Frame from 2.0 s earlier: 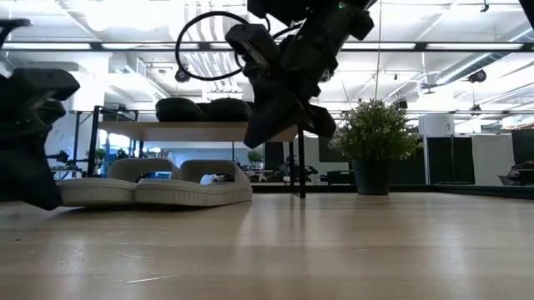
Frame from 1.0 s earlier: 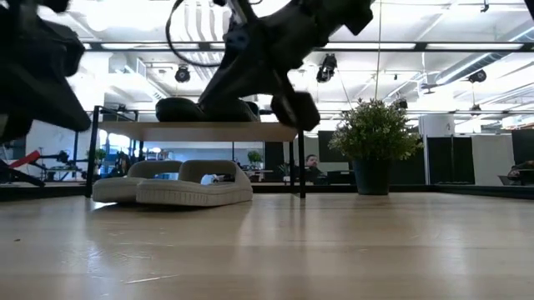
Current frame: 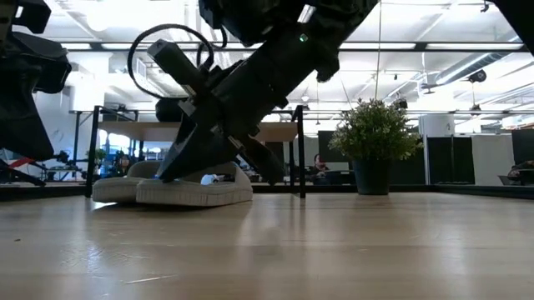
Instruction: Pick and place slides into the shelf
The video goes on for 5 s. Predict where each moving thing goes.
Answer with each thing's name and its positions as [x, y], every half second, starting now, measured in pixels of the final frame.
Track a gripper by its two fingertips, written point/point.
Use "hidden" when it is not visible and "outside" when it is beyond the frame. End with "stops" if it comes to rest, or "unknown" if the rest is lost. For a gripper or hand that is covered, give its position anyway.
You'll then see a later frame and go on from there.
beige slide sandal: [144, 183] [144, 183] [144, 183] [145, 183] [150, 183] [164, 182] stops
beige slide sandal: [196, 185] [197, 185] [209, 185] [213, 184] [213, 184] [213, 184] [213, 184] [213, 184] [219, 184] [226, 183] [229, 182]
robot's left gripper: [46, 154]/[46, 154] [45, 160]/[45, 160] [45, 161]/[45, 161] [84, 176]/[84, 176] [103, 185]/[103, 185] [122, 179]/[122, 179] [142, 159]/[142, 159] [109, 178]/[109, 178] [110, 176]/[110, 176] [111, 176]/[111, 176] [121, 190]/[121, 190]
robot's right gripper: [163, 176]/[163, 176] [158, 193]/[158, 193] [186, 203]/[186, 203] [186, 180]/[186, 180] [197, 173]/[197, 173] [195, 159]/[195, 159] [173, 165]/[173, 165] [176, 174]/[176, 174] [187, 187]/[187, 187] [209, 187]/[209, 187] [205, 170]/[205, 170]

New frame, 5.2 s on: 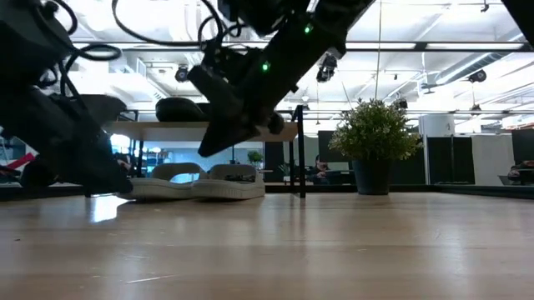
beige slide sandal: [164, 182] [181, 182] [183, 182] [183, 182] [183, 182] [183, 182] [183, 182] [184, 182] [192, 182] stops
robot's left gripper: [131, 187]/[131, 187] [160, 182]/[160, 182] [162, 184]/[162, 184] [122, 147]/[122, 147] [111, 154]/[111, 154] [122, 149]/[122, 149] [155, 163]/[155, 163] [158, 182]/[158, 182] [174, 178]/[174, 178] [164, 164]/[164, 164] [92, 132]/[92, 132]
robot's right gripper: [203, 156]/[203, 156] [206, 144]/[206, 144] [219, 160]/[219, 160] [214, 179]/[214, 179] [222, 187]/[222, 187] [226, 169]/[226, 169] [249, 68]/[249, 68] [272, 73]/[272, 73] [275, 69]/[275, 69] [282, 64]/[282, 64] [262, 139]/[262, 139]

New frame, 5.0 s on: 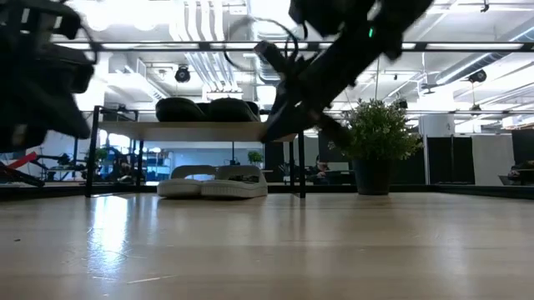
robot's left gripper: [92, 132]/[92, 132] [69, 148]/[69, 148] [64, 146]/[64, 146] [63, 149]/[63, 149] [66, 145]/[66, 145] [168, 57]/[168, 57] [192, 46]/[192, 46] [161, 72]/[161, 72] [143, 96]/[143, 96] [139, 60]/[139, 60] [136, 95]/[136, 95]
robot's right gripper: [262, 139]/[262, 139] [223, 172]/[223, 172] [208, 178]/[208, 178] [232, 182]/[232, 182] [234, 176]/[234, 176] [228, 71]/[228, 71] [302, 71]/[302, 71] [386, 47]/[386, 47] [410, 42]/[410, 42] [429, 49]/[429, 49] [439, 44]/[439, 44]

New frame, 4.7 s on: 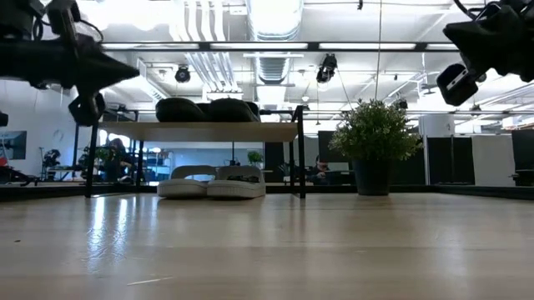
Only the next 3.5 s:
robot's left gripper: [139, 78]/[139, 78] [136, 103]/[136, 103] [139, 110]/[139, 110] [140, 114]/[140, 114] stops
robot's right gripper: [444, 32]/[444, 32] [439, 59]/[439, 59] stops

